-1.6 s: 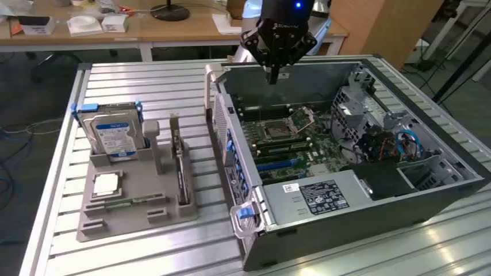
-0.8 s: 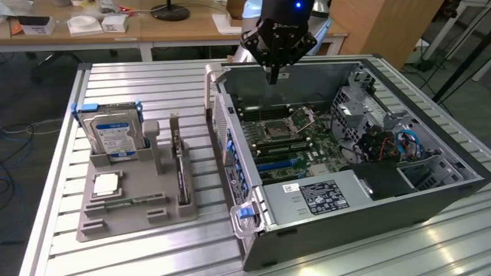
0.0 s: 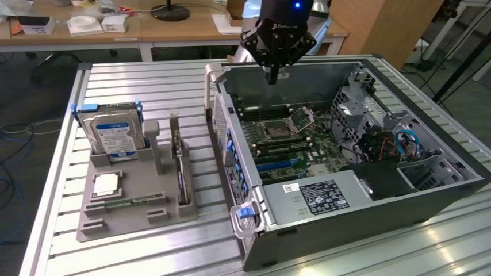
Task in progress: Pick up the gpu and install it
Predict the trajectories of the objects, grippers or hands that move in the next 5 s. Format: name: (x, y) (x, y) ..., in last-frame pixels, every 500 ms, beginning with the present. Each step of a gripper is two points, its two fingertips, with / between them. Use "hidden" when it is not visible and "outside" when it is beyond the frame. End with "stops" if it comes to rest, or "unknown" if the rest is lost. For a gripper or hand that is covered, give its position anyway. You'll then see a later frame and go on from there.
gripper: (269, 84)/(269, 84) (268, 84)/(268, 84) (266, 84)/(265, 84) (263, 85)/(262, 85) (260, 85)/(259, 85) (255, 86)/(255, 86) (251, 87)/(250, 87) (246, 87)/(246, 87) (242, 88)/(242, 88) (237, 89)/(237, 89) (233, 90)/(233, 90)

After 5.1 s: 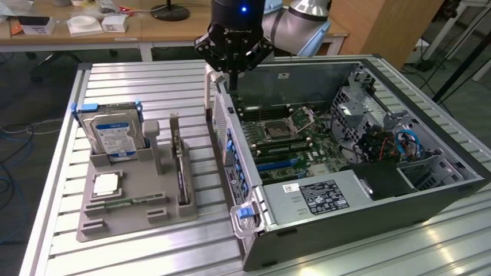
gripper: (232, 90)/(232, 90) (228, 91)/(227, 91) (224, 91)/(224, 91) (220, 92)/(220, 92) (217, 93)/(216, 93) (214, 94)/(213, 94) (211, 94)/(210, 94) (208, 95)/(208, 95) (206, 95)/(206, 95) (204, 96)/(204, 96) (201, 97)/(200, 97)

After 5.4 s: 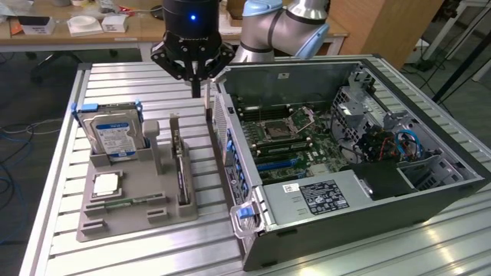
gripper: (196, 98)/(196, 98) (192, 98)/(192, 98) (188, 99)/(188, 99) (184, 100)/(183, 100) (178, 101)/(178, 101) (173, 102)/(173, 102) (170, 103)/(170, 103) (170, 103)/(170, 103) (170, 103)/(170, 103) (173, 102)/(167, 103) (178, 102)/(162, 103)

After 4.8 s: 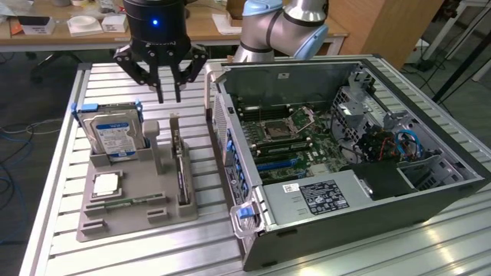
gripper: (177, 102)/(164, 103) (181, 101)/(159, 103) (181, 101)/(159, 103) (181, 101)/(159, 103) (181, 103)/(159, 104) (182, 105)/(159, 106) (182, 106)/(160, 108) (182, 108)/(160, 109) (182, 110)/(160, 111) stops

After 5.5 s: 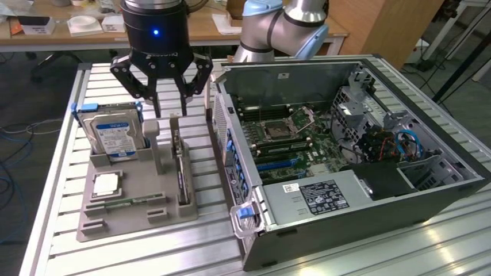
gripper: (183, 116)/(160, 117) (184, 116)/(161, 118) (184, 117)/(161, 119) (184, 121)/(161, 123) (184, 125)/(162, 127) (185, 129)/(163, 131) (185, 130)/(163, 132) (185, 132)/(163, 134) (185, 136)/(164, 138) (186, 140)/(165, 142) (186, 144)/(165, 146)

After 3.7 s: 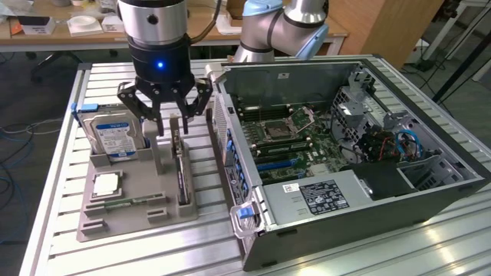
gripper: (185, 134)/(163, 135) (186, 137)/(164, 139) (186, 142)/(165, 144) (187, 145)/(166, 148) (187, 149)/(166, 151) (188, 152)/(168, 154) (188, 155)/(168, 157) (189, 160)/(169, 162) (189, 164)/(170, 166) (190, 167)/(170, 169) (190, 169)/(170, 171)

